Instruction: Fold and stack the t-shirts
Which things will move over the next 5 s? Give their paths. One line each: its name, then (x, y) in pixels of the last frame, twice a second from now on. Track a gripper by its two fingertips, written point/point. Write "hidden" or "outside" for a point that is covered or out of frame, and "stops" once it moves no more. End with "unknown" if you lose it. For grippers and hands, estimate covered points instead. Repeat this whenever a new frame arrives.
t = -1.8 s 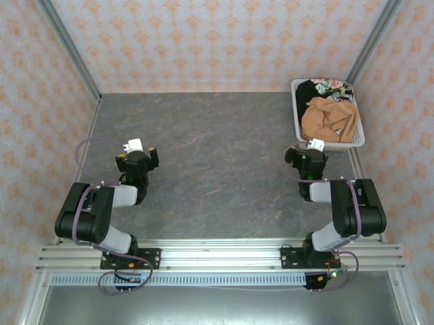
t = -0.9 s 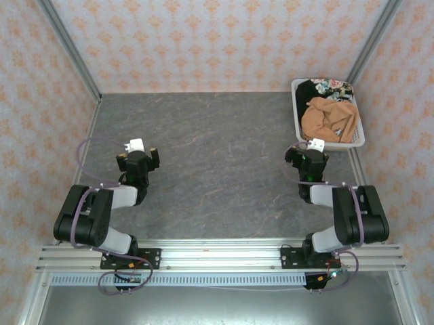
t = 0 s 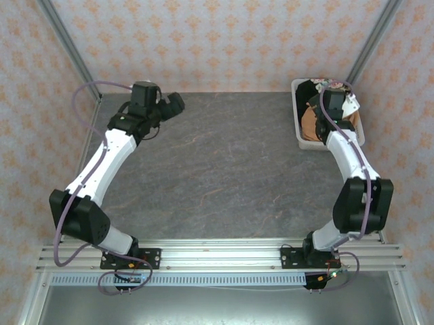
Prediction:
orange printed t-shirt: (330, 121) (330, 121) (330, 121) (321, 96) (272, 120) (214, 158) (202, 166) (202, 166) (202, 172) (211, 179) (214, 177)
robot's left gripper: (155, 112)/(177, 101) (182, 121)/(203, 112) (181, 121)/(200, 112) (177, 125)/(195, 116) (154, 124)/(176, 115) (149, 144)/(171, 135) (162, 186)/(182, 175) (169, 191)/(169, 191) (161, 153)/(161, 152) (168, 160)/(180, 156) (171, 201)/(183, 194)
robot's right gripper: (321, 100)/(335, 121) (329, 100)/(335, 121) (331, 114)/(331, 114) (336, 71)/(336, 71) (275, 46)/(275, 46) (217, 131)/(233, 138) (227, 138)/(242, 142) (240, 152)/(240, 152) (242, 168)/(242, 168) (227, 158)/(238, 161) (238, 159)/(249, 161)

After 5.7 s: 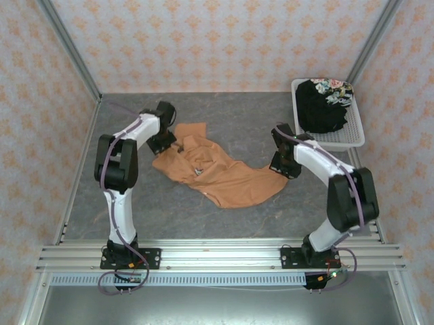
orange printed t-shirt: (216, 171) (203, 159) (197, 158) (196, 156) (190, 154) (184, 152) (192, 149) (205, 153) (206, 153) (203, 145) (194, 152)
robot's left gripper: (163, 150)/(163, 150) (170, 107)/(170, 107) (157, 143)/(174, 136) (183, 200)/(199, 192) (162, 189)/(162, 188) (146, 182)/(146, 182) (137, 150)/(137, 150) (130, 153)/(130, 153) (124, 130)/(124, 130) (85, 107)/(85, 107) (139, 87)/(148, 71)
robot's right gripper: (283, 173)/(283, 173) (227, 199)/(227, 199) (234, 159)/(245, 164) (238, 138)/(249, 144) (235, 131)/(244, 137) (237, 137)/(237, 137) (262, 116)/(262, 116) (283, 119)/(283, 119) (291, 108)/(291, 108) (332, 95)/(332, 95) (273, 72)/(284, 81)

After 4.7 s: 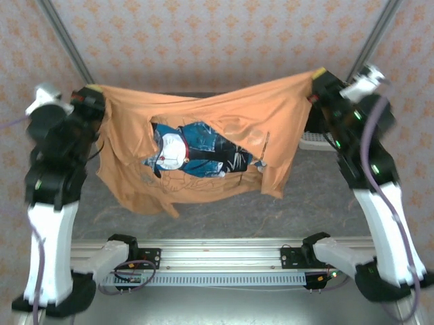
orange printed t-shirt: (202, 142) (189, 158) (186, 150) (185, 150) (193, 150) (200, 150) stops
robot's left gripper: (96, 88)/(96, 88) (144, 125)/(157, 111) (127, 184)/(141, 172) (127, 180)/(139, 170) (128, 197)/(143, 185) (144, 203)/(157, 192) (152, 196)/(153, 194) stops
robot's right gripper: (319, 71)/(319, 71) (266, 101)/(278, 110) (241, 157)/(249, 162) (230, 165)/(234, 168) (256, 155)/(264, 161) (269, 170)/(281, 179) (271, 183)/(279, 192) (273, 182)/(275, 185) (280, 178)/(280, 178) (275, 175)/(282, 183) (269, 182)/(274, 190)

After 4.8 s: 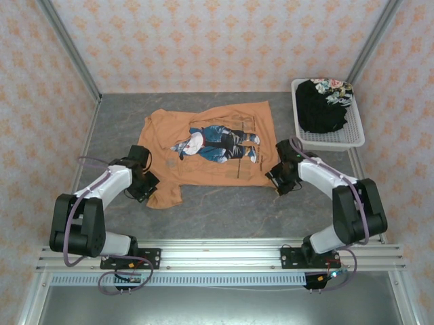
orange printed t-shirt: (203, 150) (205, 152) (202, 115) (185, 109) (183, 113) (197, 64) (200, 123) (198, 158) (201, 161) (203, 164) (205, 166)
robot's left gripper: (152, 193)/(152, 193) (152, 189)/(152, 189) (131, 95)/(131, 95) (75, 50)/(75, 50) (107, 34)/(107, 34) (96, 13)/(96, 13) (161, 174)/(161, 174) (163, 201)/(163, 201) (160, 206)/(160, 206) (155, 216)/(161, 207) (151, 189)/(156, 182)
robot's right gripper: (270, 180)/(277, 189) (272, 184)/(272, 184) (272, 97)/(272, 97) (299, 70)/(299, 70) (267, 60)/(267, 60) (296, 10)/(296, 10) (271, 142)/(271, 142) (274, 179)/(274, 179) (282, 191)/(282, 191) (287, 190)/(290, 193) (275, 170)/(281, 174)

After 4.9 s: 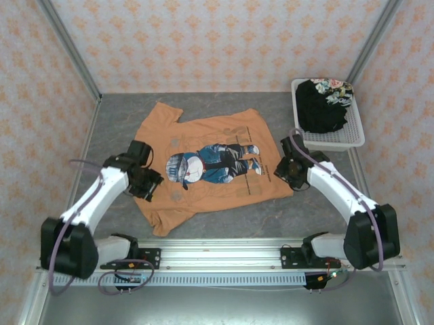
orange printed t-shirt: (205, 166) (204, 160) (199, 139) stops
robot's left gripper: (153, 195)/(159, 186) (150, 175)/(154, 171) (148, 136)/(157, 129) (125, 185)/(135, 175) (132, 184)/(140, 177) (140, 179)/(140, 179) (142, 183)/(142, 183) (141, 186)/(141, 186) stops
robot's right gripper: (281, 174)/(289, 179) (260, 162)/(265, 164) (252, 147)/(257, 150) (258, 155)/(265, 160) (262, 170)/(270, 175) (268, 178)/(275, 184) (266, 181)/(271, 187) (267, 179)/(269, 182) (274, 174)/(275, 174) (276, 170)/(281, 175) (272, 183)/(276, 187)

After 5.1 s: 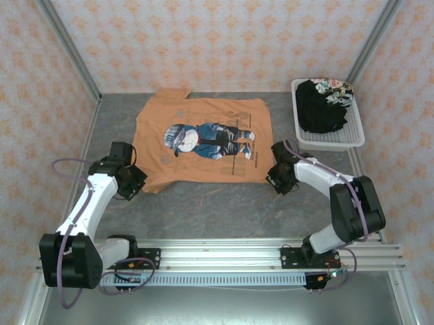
orange printed t-shirt: (200, 139) (200, 139) (201, 140) (201, 129) (204, 149) (207, 158) (206, 155) (205, 149) (205, 147) stops
robot's left gripper: (140, 187)/(140, 187) (140, 187)/(140, 187) (140, 186)/(140, 186) (137, 157)/(137, 157) (144, 196)/(144, 196) (150, 205)/(150, 205) (154, 171)/(154, 171) (153, 149)/(153, 149) (153, 139)/(153, 139) (155, 133)/(155, 133) (151, 132)/(163, 130)
robot's right gripper: (271, 183)/(275, 188) (268, 177)/(272, 182) (270, 182)/(271, 182) (272, 150)/(272, 150) (279, 181)/(279, 181) (283, 200)/(283, 200) (285, 194)/(285, 194) (282, 178)/(282, 178) (281, 169)/(281, 169) (280, 166)/(280, 166) (277, 159)/(282, 164)

